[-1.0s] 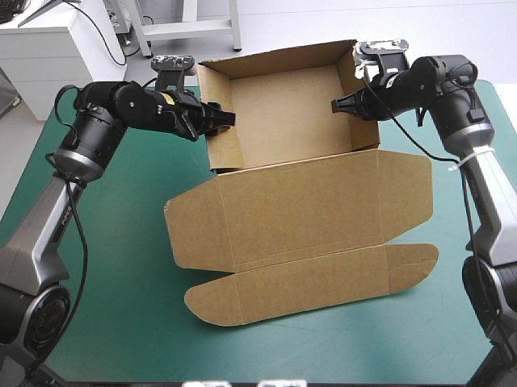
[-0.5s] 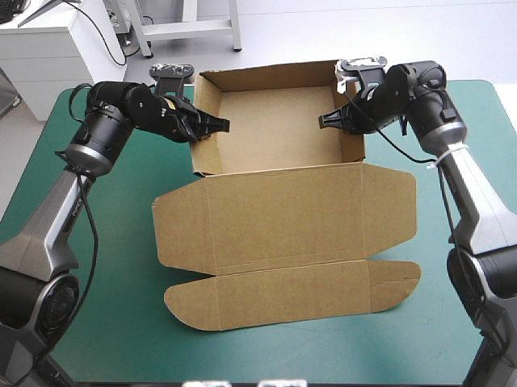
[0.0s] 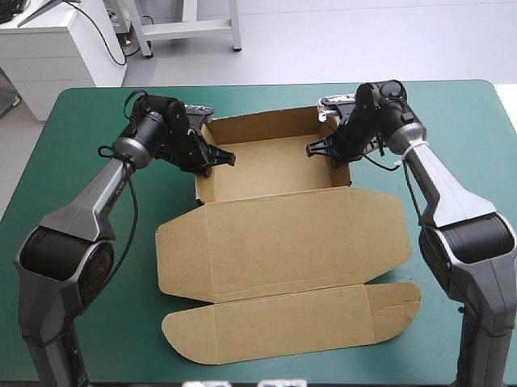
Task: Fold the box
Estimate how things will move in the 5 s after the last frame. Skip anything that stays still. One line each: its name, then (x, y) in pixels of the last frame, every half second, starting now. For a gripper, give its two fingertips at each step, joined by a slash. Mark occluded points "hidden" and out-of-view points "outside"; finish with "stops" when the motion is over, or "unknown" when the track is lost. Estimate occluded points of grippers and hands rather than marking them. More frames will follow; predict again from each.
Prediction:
open brown cardboard box: (284, 239) (287, 247) (286, 245) (286, 245) (286, 245) (286, 245) (304, 251) (371, 212) (428, 207) (454, 205) (456, 205)
left gripper: (200, 174)/(208, 173) (204, 184)/(216, 184) (201, 166)/(215, 166) (167, 142)/(180, 140) (133, 210)/(146, 207) (114, 287)/(127, 285) (107, 294)/(120, 290) (107, 294)/(120, 290) (110, 286)/(123, 278) (111, 283)/(124, 273) (112, 282)/(124, 272)
right gripper: (334, 165)/(342, 164) (327, 173)/(337, 172) (317, 167)/(334, 162) (323, 145)/(341, 141) (321, 150)/(339, 145) (318, 167)/(336, 162) (328, 164)/(336, 163) (405, 133)/(413, 131) (485, 137)/(487, 137) (513, 143)/(515, 144) (489, 135)/(501, 136)

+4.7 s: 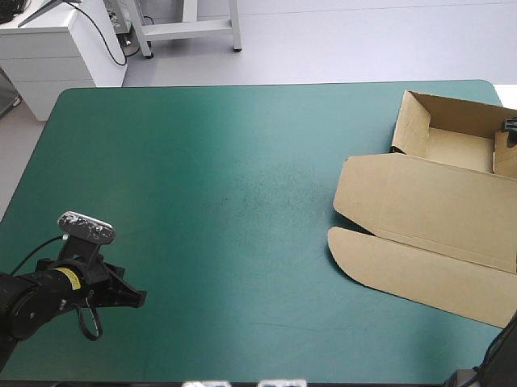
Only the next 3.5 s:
left gripper: (111, 283)/(124, 273) (112, 281)/(124, 271) (113, 284)/(125, 274) (113, 293)/(125, 283) (114, 302)/(126, 292) (115, 309)/(128, 300) (117, 316)/(129, 307) (118, 321)/(130, 312)
right gripper: (510, 146)/(515, 147) (474, 126)/(488, 128) (449, 137)/(468, 138) (442, 197)/(461, 195) (434, 257)/(453, 252) (427, 280)/(446, 275) (420, 303)/(439, 298) (415, 318)/(434, 313)

